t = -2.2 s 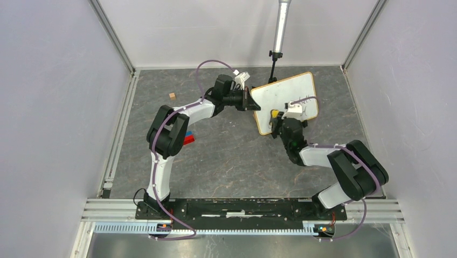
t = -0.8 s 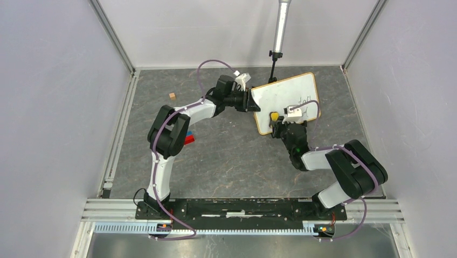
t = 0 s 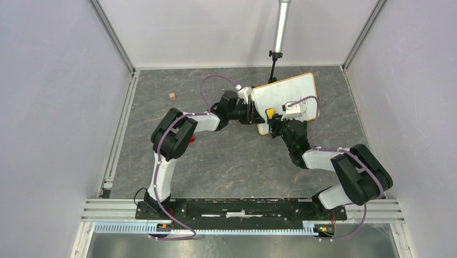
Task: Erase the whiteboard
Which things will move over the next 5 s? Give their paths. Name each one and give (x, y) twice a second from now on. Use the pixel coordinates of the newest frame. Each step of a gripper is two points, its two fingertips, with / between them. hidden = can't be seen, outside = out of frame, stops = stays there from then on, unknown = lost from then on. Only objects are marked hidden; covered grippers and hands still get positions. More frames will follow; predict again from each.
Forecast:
yellow bone-shaped eraser: (271, 117) (273, 116) (273, 119) (275, 120) (268, 123) (276, 121) (278, 119) (285, 117) (284, 117) (291, 115) (284, 99)
robot's right gripper: (269, 118)/(279, 117) (272, 116)/(277, 116) (271, 120)/(276, 120) (275, 120)/(279, 120) (266, 124)/(270, 123) (273, 123)/(278, 122) (283, 117)/(287, 117) (286, 116)/(290, 117) (284, 117)/(288, 118) (289, 115)/(292, 115) (282, 100)/(286, 100)

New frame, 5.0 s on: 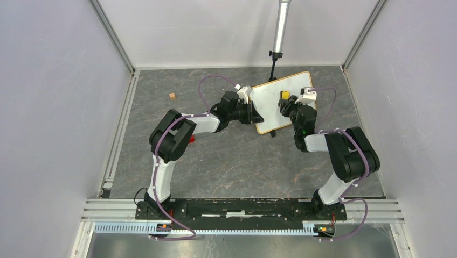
yellow bone-shaped eraser: (284, 99) (300, 103) (303, 108) (303, 111) (294, 111) (306, 107) (308, 105) (301, 90) (311, 97) (304, 90) (310, 96)
robot's right gripper: (282, 99)/(286, 100) (298, 104)/(302, 105) (288, 107)/(292, 107) (302, 111)/(306, 112) (290, 112)/(294, 112) (305, 107)/(308, 108) (306, 107)/(309, 109) (297, 86)/(300, 87) (309, 99)/(312, 100) (300, 90)/(304, 91) (307, 96)/(311, 97)

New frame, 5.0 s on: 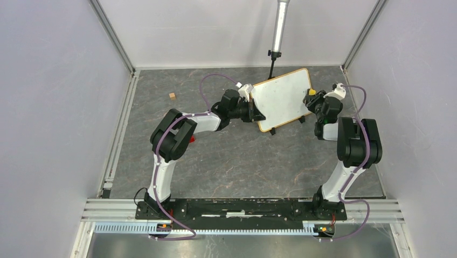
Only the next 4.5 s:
yellow bone-shaped eraser: (310, 96) (309, 92) (304, 90) (288, 81) (284, 92) (287, 113) (287, 135) (281, 161) stops
robot's left gripper: (264, 118)/(265, 118) (264, 118)/(265, 118) (264, 118)/(265, 119) (264, 118)/(265, 119) (264, 119)/(264, 119) (263, 118)/(264, 118) (260, 121)/(263, 121) (248, 124)/(258, 125) (215, 118)/(226, 125) (183, 123)/(195, 135)
robot's right gripper: (307, 96)/(311, 98) (305, 80)/(308, 81) (306, 93)/(309, 94) (286, 80)/(290, 81) (270, 90)/(274, 90) (279, 113)/(282, 113) (285, 120)/(289, 120) (279, 164)/(285, 162) (271, 153)/(290, 147) (305, 130)/(327, 123)

